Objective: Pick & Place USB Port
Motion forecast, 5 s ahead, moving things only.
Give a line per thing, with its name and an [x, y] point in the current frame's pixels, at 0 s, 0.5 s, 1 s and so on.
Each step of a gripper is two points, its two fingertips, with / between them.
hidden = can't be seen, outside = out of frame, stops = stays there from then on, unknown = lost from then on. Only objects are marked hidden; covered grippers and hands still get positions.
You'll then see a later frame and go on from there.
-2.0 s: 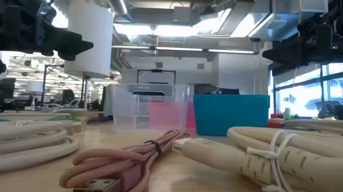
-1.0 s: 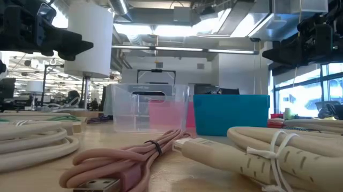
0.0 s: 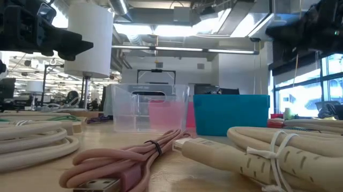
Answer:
small white coiled cable: [264, 122] [264, 122] [264, 122] [264, 122] [264, 122] [264, 122] [264, 122] [265, 120] [264, 94] [227, 74] [191, 59]
robot's left gripper: [92, 45]/[81, 38] [92, 45]/[81, 38] [93, 41]/[81, 34] [92, 21]/[84, 7] outside [85, 2]/outside [85, 3]/outside [87, 6]/outside [87, 8]/outside stops
robot's right gripper: [267, 27]/[266, 29] outside outside [280, 59]/[282, 59] [253, 78]/[254, 78] [257, 98]/[263, 98] [252, 118]/[258, 116] [254, 128]/[255, 127] [257, 90]/[258, 90] [191, 18]/[191, 18] [175, 55]/[175, 56]

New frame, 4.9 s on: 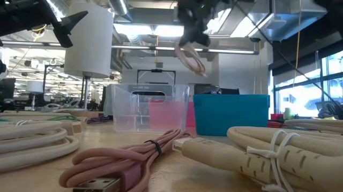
pink plastic bin: [176, 114] [177, 114] [178, 114] [181, 114] [185, 114] stops
robot's left gripper: [87, 10]/outside [87, 11]/outside [87, 11]/outside [87, 11]/outside [87, 10]/outside [86, 5]/outside [91, 15]/outside [92, 4]/outside [60, 74]/[57, 63] [48, 95]/[45, 89] [52, 94]/[52, 88]
robot's right gripper: [180, 49]/[180, 49] [168, 77]/[168, 77] [169, 100]/[169, 100] [172, 119]/[173, 119] [170, 118]/[175, 119] [180, 77]/[184, 79] [219, 5]/[223, 10] outside stops

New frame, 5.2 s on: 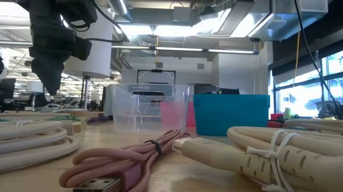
white coiled cable: [36, 118] [36, 118] [35, 118] [35, 97] [90, 76] [158, 57] [186, 67] [190, 92] [197, 96] hidden hidden
robot's left gripper: [54, 95]/[57, 89] [37, 117]/[42, 114] [28, 130]/[31, 129] [32, 97]/[33, 96] outside [183, 30]/[183, 29] [186, 65]/[186, 64] [187, 92]/[187, 92] [192, 97]/[192, 97] [183, 108]/[183, 107] [182, 118]/[182, 118]

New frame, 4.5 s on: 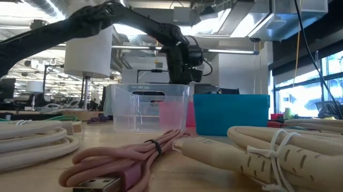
robot's left gripper: [183, 108]/[183, 107] [182, 118]/[182, 118] [183, 116]/[183, 116] [182, 88]/[183, 87] outside outside outside outside outside [2, 63]/outside [27, 112]/outside

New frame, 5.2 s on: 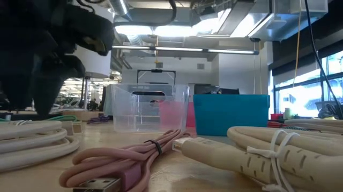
white coiled cable: [31, 144] [35, 143] [41, 41] [111, 5] [142, 27] [159, 59] [176, 90] [178, 104] hidden hidden hidden
robot's left gripper: [42, 116]/[19, 111] [28, 147]/[5, 153] outside outside [183, 38]/[184, 35] [185, 72]/[186, 72] [181, 97]/[182, 97] [181, 106]/[182, 106] [180, 103]/[184, 105] [182, 70]/[187, 66] outside
robot's right gripper: outside outside outside outside outside outside/[230, 0] outside/[230, 0] outside/[230, 0] outside/[230, 0] outside outside

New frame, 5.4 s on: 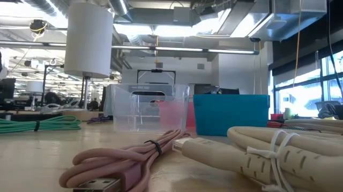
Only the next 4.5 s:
white coiled cable: [318, 126] [318, 126] [318, 126] [318, 126] [318, 125] [318, 102] [318, 74] hidden [181, 54] [185, 83]
robot's left gripper: outside outside [70, 19]/[71, 8] outside outside outside outside outside outside outside
robot's right gripper: outside outside outside outside outside outside [314, 11]/[315, 13] [219, 1]/[220, 1] [188, 54]/[188, 54] [192, 82]/[192, 82]

